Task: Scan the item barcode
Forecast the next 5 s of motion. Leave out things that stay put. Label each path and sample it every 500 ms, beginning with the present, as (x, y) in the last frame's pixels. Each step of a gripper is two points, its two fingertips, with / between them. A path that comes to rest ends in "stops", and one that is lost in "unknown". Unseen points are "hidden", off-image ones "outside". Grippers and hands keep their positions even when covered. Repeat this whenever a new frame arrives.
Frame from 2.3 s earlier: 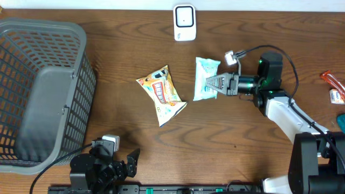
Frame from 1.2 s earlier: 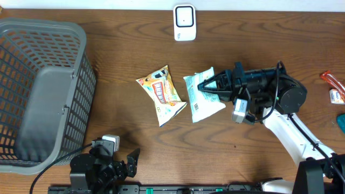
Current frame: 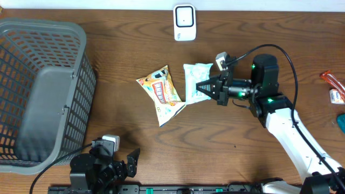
light teal wipes packet: (197, 83) (194, 60) (185, 29) (184, 26) (194, 28) (258, 37) (305, 68) (311, 74) (311, 69) stops
robot's right gripper: (195, 84)/(195, 84) (191, 70)/(191, 70) (182, 26)/(182, 26) (183, 27)/(183, 27) (190, 31)/(190, 31) (263, 35)/(263, 35) (318, 65)/(318, 66) (312, 56)/(322, 76) (306, 29)/(313, 49) (190, 40)/(207, 46) (159, 76)/(159, 76)

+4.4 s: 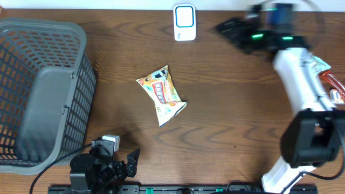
yellow snack bag: (163, 95) (163, 95) (168, 96) (177, 97) (185, 99) (186, 103) (188, 105) (189, 104) (190, 104) (190, 104) (185, 105)
robot's right gripper: (214, 29)/(227, 40) (161, 72)/(161, 72) (171, 96)/(171, 96) (194, 84)/(194, 84) (178, 86)/(178, 86) (187, 107)/(187, 107) (193, 107)/(193, 107) (212, 114)/(212, 114) (176, 104)/(199, 95) (176, 107)/(194, 94) (199, 105)/(199, 105)

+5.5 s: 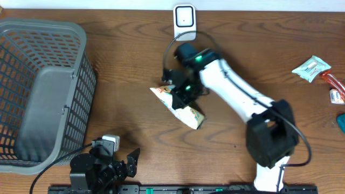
yellow snack bag: (179, 106) (178, 109) (177, 106) (191, 97) (202, 92) (197, 97) (195, 100) (195, 100) (185, 104) (194, 97) (207, 96)
robot's right gripper: (175, 107)/(175, 107) (175, 110)/(175, 110) (176, 105)/(176, 105) (188, 100)/(188, 100) (205, 87)/(205, 87) (181, 101)/(192, 97) (181, 88)/(204, 83) (197, 98)/(216, 97) (190, 105)/(198, 104) (201, 103)/(201, 103) (211, 107)/(211, 108)

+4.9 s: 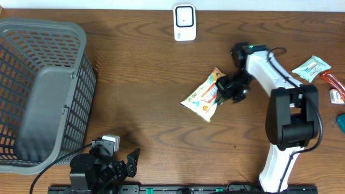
yellow snack bag: (207, 95) (205, 98) (205, 98) (204, 97) (198, 95) (195, 93) (194, 92) (194, 90) (197, 90) (196, 92) (190, 95)
robot's right gripper: (217, 104)/(217, 104) (169, 88)/(169, 88) (178, 72)/(179, 73) (198, 97)/(198, 97) (182, 89)/(184, 88) (177, 73)/(192, 69) (184, 97)/(202, 81) (184, 100)/(200, 83) (191, 98)/(202, 86) (192, 103)/(192, 103) (184, 109)/(184, 109)

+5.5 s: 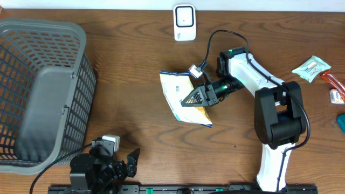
yellow snack bag: (184, 99) (192, 109) (201, 120) (203, 123) (203, 117) (199, 100) (211, 86) (214, 60) (212, 31) (210, 18) (208, 15)
robot's right gripper: (182, 105)/(182, 105) (185, 114)/(185, 114) (198, 128)/(198, 128) (201, 129)/(200, 129) (201, 124)/(201, 124) (193, 101)/(193, 101) (208, 89)/(208, 89) (211, 63)/(212, 63) (204, 37)/(204, 37) (204, 20)/(205, 20) (200, 18)/(200, 18)

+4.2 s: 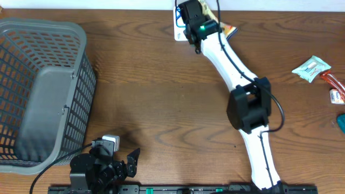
light teal wipes packet: (311, 69) (311, 69) (311, 69) (311, 69) (311, 69) (319, 68) (322, 70) (322, 70) (322, 70) (322, 70) hidden
yellow snack bag: (212, 19) (209, 16) (210, 16) (252, 29) (279, 67) (319, 93) (316, 95) stops
robot's right gripper: (203, 26)/(204, 26) (203, 16)/(203, 16) (202, 21)/(203, 21) (253, 30)/(254, 30) (277, 73)/(277, 73) (315, 95)/(319, 97) (317, 61)/(343, 77) (287, 40)/(321, 53) (281, 50)/(316, 61) (272, 20)/(310, 26) (288, 19)/(336, 17)

